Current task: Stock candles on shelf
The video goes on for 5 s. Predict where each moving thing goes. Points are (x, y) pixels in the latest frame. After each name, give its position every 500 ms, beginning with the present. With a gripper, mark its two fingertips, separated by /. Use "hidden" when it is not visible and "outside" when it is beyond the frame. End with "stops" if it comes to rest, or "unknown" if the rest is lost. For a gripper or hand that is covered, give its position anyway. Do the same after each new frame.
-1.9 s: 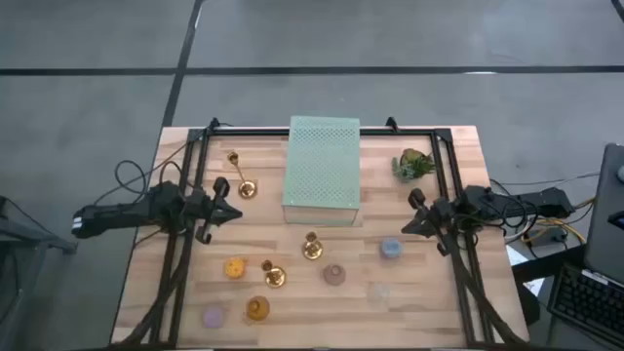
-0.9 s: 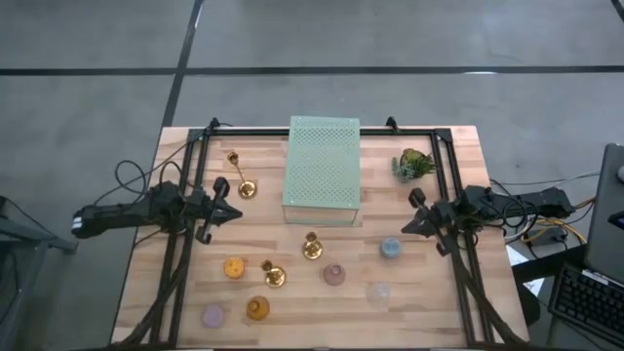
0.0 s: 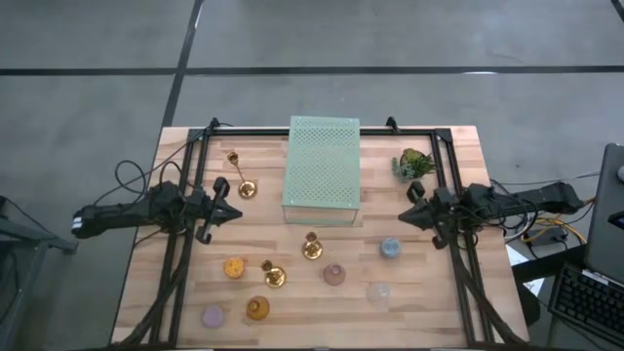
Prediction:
pink glass candle holder: (334, 274) (334, 274) (334, 274) (334, 274) (334, 274) (334, 274) (334, 274) (334, 273) (331, 272) (331, 272) (339, 258)
robot's right gripper: (398, 217)/(398, 217) (374, 224)/(373, 224) (353, 251)/(349, 241) (348, 280)/(343, 261) (340, 278)/(339, 258) (336, 282)/(334, 264) (333, 280)/(332, 264) (332, 278)/(331, 265) (332, 277)/(331, 266) (328, 279)/(327, 268) (340, 266)/(339, 255)

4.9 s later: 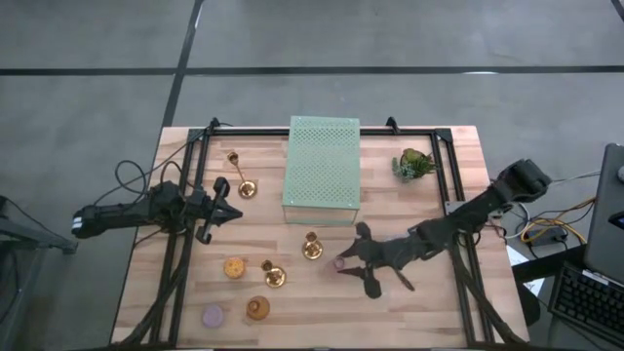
pink glass candle holder: (337, 266) (343, 225) (349, 183) (351, 156) (350, 141) (345, 134) (346, 132) stops
robot's right gripper: (336, 271)/(335, 260) (348, 226)/(349, 216) (346, 182)/(349, 173) (350, 151)/(355, 142) (344, 136)/(350, 129) (341, 126)/(348, 120) (342, 121)/(349, 116) (342, 122)/(349, 116) (344, 126)/(355, 117) (347, 182)/(350, 164) (372, 256)/(369, 236)

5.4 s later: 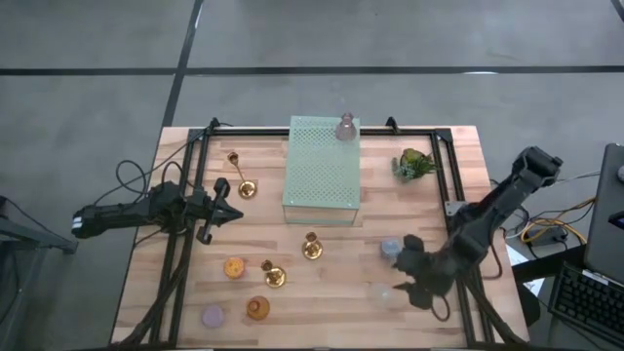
clear glass candle holder: (379, 292) (378, 290) (377, 288) (375, 286) (374, 282) (373, 278) (371, 245) (368, 212) (362, 182) (346, 158) (336, 152)
robot's right gripper: (393, 288)/(392, 270) (384, 297)/(384, 279) (371, 293)/(371, 276) (364, 289)/(365, 274) (364, 286)/(365, 276) (362, 282)/(363, 272) (366, 262)/(366, 251) (363, 213)/(365, 203) (351, 177)/(355, 168) (334, 155)/(338, 147) (322, 149)/(326, 141)

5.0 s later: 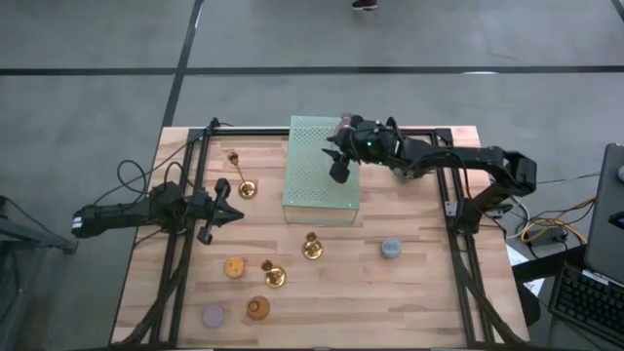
robot's right gripper: (322, 149)/(326, 141) (330, 143)/(334, 136) (330, 144)/(335, 135) (327, 141)/(334, 129) (331, 158)/(337, 142) (338, 192)/(340, 173) (333, 250)/(330, 231) (312, 302)/(307, 283) (285, 321)/(280, 297) (267, 321)/(267, 294) (254, 319)/(258, 293)

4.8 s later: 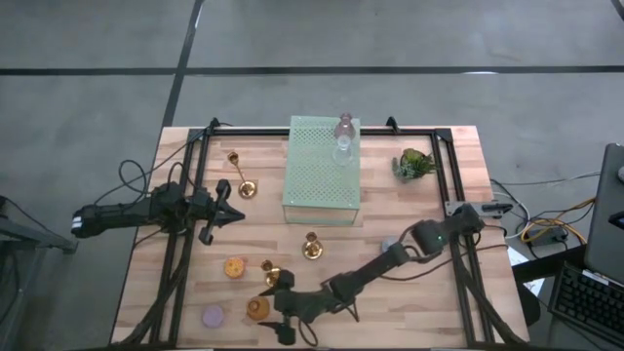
amber glass candle holder: (257, 308) (257, 308) (257, 308) (257, 308) (257, 308) (257, 308) (257, 308) (257, 309) (257, 311) (255, 318) (255, 324)
robot's right gripper: (257, 323)/(258, 296) (254, 318)/(258, 291) (254, 317)/(258, 292) (253, 316)/(256, 292) (253, 315)/(256, 292) (248, 318)/(252, 294) (249, 317)/(252, 296) (249, 315)/(250, 303) (249, 313)/(249, 305) (247, 321)/(247, 313) (248, 330)/(248, 320)

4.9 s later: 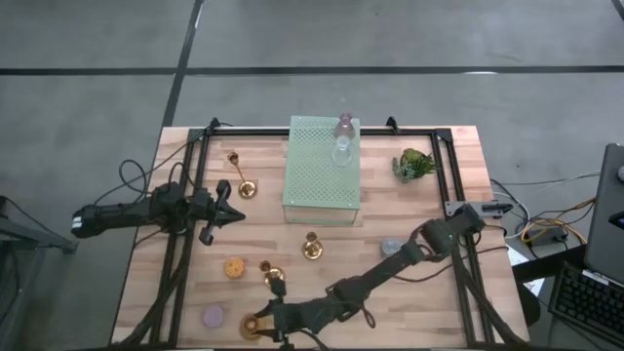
amber glass candle holder: (253, 327) (263, 313) (295, 269) (352, 165) (355, 158) (354, 162) (353, 166) (352, 170) (344, 174) stops
robot's right gripper: (247, 330)/(246, 321) (259, 319)/(258, 308) (295, 274)/(294, 262) (355, 164)/(357, 154) (356, 152)/(359, 143) (355, 162)/(358, 153) (356, 164)/(359, 157) (350, 166)/(353, 160) (341, 168)/(344, 163) (336, 172)/(340, 166) (336, 173)/(341, 166)

